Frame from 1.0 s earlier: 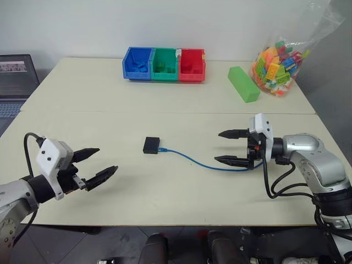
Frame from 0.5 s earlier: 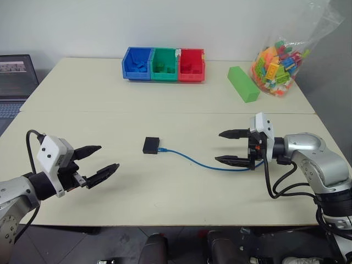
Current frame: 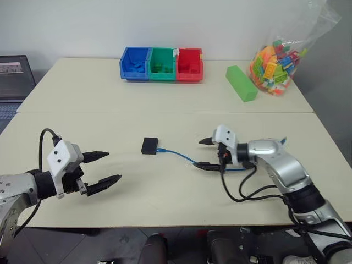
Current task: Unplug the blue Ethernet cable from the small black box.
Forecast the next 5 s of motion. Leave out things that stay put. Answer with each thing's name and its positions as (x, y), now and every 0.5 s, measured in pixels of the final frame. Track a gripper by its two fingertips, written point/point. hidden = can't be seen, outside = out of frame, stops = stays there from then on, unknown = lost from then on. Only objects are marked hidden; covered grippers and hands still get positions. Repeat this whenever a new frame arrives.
small black box: (150, 146) (150, 146) (150, 146) (149, 144) (149, 143) (149, 142) (150, 141) (152, 144) (156, 148) stops
blue Ethernet cable: (224, 165) (224, 165) (224, 164) (226, 161) (228, 158) (228, 157) (228, 158) (230, 161) (232, 164) stops
left gripper: (109, 153)/(122, 175) (112, 157)/(123, 178) (115, 157)/(125, 176) (132, 154)/(137, 163) (149, 151)/(149, 150) (155, 148)/(153, 144) (156, 147)/(154, 143) (158, 151)/(157, 147) (161, 155)/(160, 150) stops
right gripper: (199, 142)/(193, 164) (177, 145)/(171, 162) (163, 146)/(158, 158) (164, 144)/(162, 153) (166, 142)/(166, 147) (166, 140)/(167, 145) (167, 139)/(168, 145) (169, 138)/(169, 153) (172, 139)/(169, 158) (171, 143)/(168, 154) (171, 146)/(168, 154)

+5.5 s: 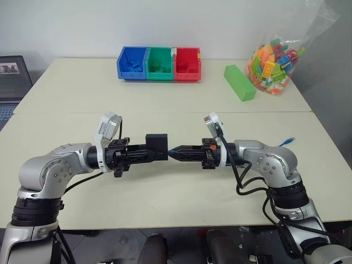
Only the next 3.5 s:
small black box: (157, 147) (152, 143) (146, 139) (136, 131) (120, 123) (125, 134) (124, 135) (134, 144)
blue Ethernet cable: (233, 162) (236, 157) (239, 150) (242, 147) stops
left gripper: (163, 154)/(162, 150) (158, 151)/(157, 147) (152, 145)/(151, 142) (143, 137)/(140, 133) (126, 126)/(118, 122) (134, 135)/(119, 131) (124, 141)/(103, 136) (115, 142)/(92, 135)
right gripper: (170, 150)/(168, 154) (182, 140)/(179, 143) (196, 126)/(193, 129) (204, 114)/(193, 123) (177, 120)/(167, 140) (178, 123)/(168, 144) (178, 124)/(169, 145) (185, 130)/(178, 152)

